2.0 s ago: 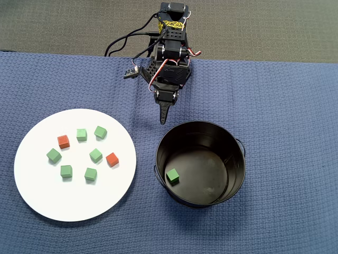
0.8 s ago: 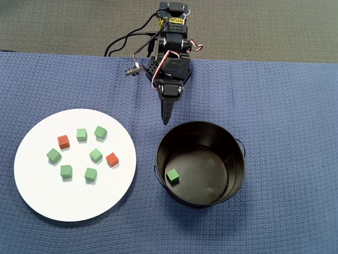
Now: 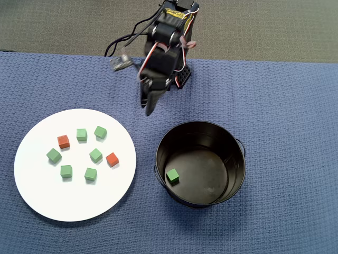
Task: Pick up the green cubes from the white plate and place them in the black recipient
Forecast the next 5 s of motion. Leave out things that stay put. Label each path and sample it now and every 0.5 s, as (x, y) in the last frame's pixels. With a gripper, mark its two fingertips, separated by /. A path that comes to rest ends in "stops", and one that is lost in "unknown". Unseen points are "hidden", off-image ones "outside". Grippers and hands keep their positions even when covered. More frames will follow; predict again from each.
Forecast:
green cube: (100, 132) (100, 132) (100, 132) (100, 132) (100, 132) (101, 133) (101, 133) (101, 133) (110, 120) (142, 118) (160, 135)
gripper: (143, 110)/(145, 112) (114, 116)/(116, 121) (99, 113)/(107, 118) (85, 124)/(94, 129) (87, 127)/(95, 132) (92, 129)/(101, 134) (96, 134)/(107, 140) (96, 136)/(98, 137) (102, 125)/(104, 127) (136, 117)/(137, 118) (182, 139)/(186, 141)

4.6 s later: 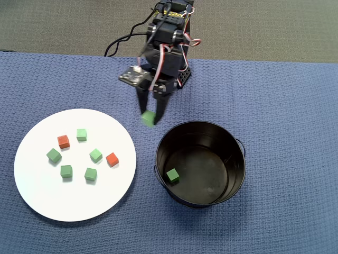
green cube: (149, 118) (163, 140) (176, 161) (190, 183) stops
gripper: (144, 120)/(146, 121) (187, 141)/(198, 144) (128, 137)/(138, 145) (96, 132)/(94, 142) (98, 132)/(95, 142) (98, 121)/(98, 131) (88, 122)/(90, 132) (84, 126)/(87, 136) (80, 130)/(81, 138) (78, 132)/(80, 140) (78, 132)/(79, 139)

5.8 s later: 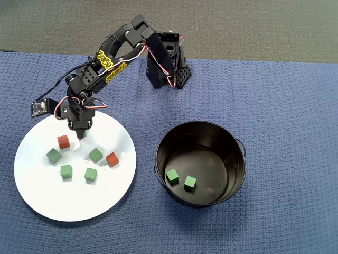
green cube: (82, 133) (100, 124) (138, 125) (187, 142) (201, 165) (209, 178) stops
gripper: (79, 132)/(79, 134) (81, 117)/(80, 118) (135, 128)/(136, 130) (185, 141)/(186, 143) (159, 139)/(163, 147) (82, 134)/(82, 135) (81, 140)/(82, 151) (82, 142)/(90, 151) (84, 146)/(91, 154) (89, 150)/(96, 157) (91, 152)/(96, 158)

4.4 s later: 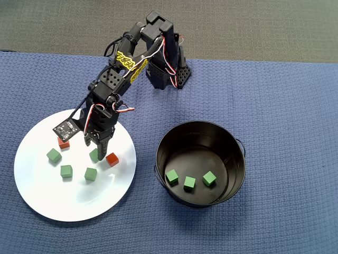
green cube: (96, 155) (96, 155) (96, 155) (93, 154) (93, 144) (109, 121) (159, 128) (190, 146) (200, 158) (208, 167) (208, 167)
gripper: (88, 150)/(95, 157) (91, 152)/(96, 158) (91, 153)/(95, 157) (90, 155)/(91, 156) (86, 154)/(87, 155) (99, 116)/(99, 117) (158, 128)/(158, 130) (192, 143)/(201, 155) (124, 135)/(124, 136) (78, 142)/(78, 142) (82, 155)/(81, 167)

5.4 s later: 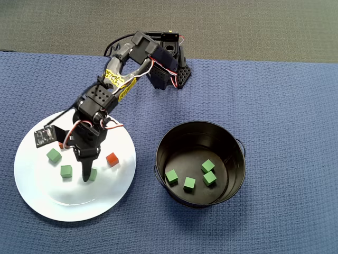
green cube: (209, 178) (209, 178) (209, 178) (209, 178) (209, 178) (209, 178) (209, 178) (209, 178) (209, 184) (208, 192) (208, 192)
green cube: (208, 167) (208, 167) (208, 167) (208, 167) (208, 167) (208, 167) (208, 167) (208, 167) (212, 166) (218, 166) (218, 166)
green cube: (91, 174) (91, 174) (91, 174) (90, 173) (84, 165) (78, 157) (84, 138) (157, 147) (206, 163) (201, 167) (201, 167)
gripper: (80, 164)/(83, 176) (84, 164)/(84, 174) (89, 167)/(90, 176) (90, 170)/(90, 177) (91, 169)/(91, 174) (91, 169)/(91, 170) (77, 138)/(77, 139) (161, 148)/(161, 149) (195, 150)/(204, 165) (80, 140)/(80, 151) (68, 144)/(66, 152)

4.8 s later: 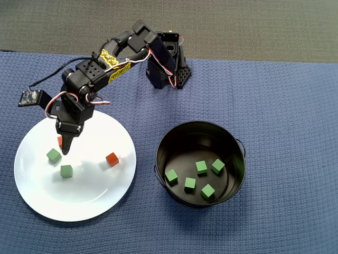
green cube: (66, 171) (66, 171) (66, 171) (66, 171) (66, 171) (66, 171) (66, 171) (66, 171) (66, 169) (92, 164) (136, 157)
gripper: (67, 141)/(66, 149) (66, 151)/(63, 160) (72, 163)/(70, 178) (73, 166)/(72, 182) (74, 166)/(76, 181) (70, 163)/(73, 178) (68, 165)/(70, 178) (65, 166)/(66, 175) (65, 166)/(66, 170) (66, 164)/(66, 166) (74, 126)/(74, 127)

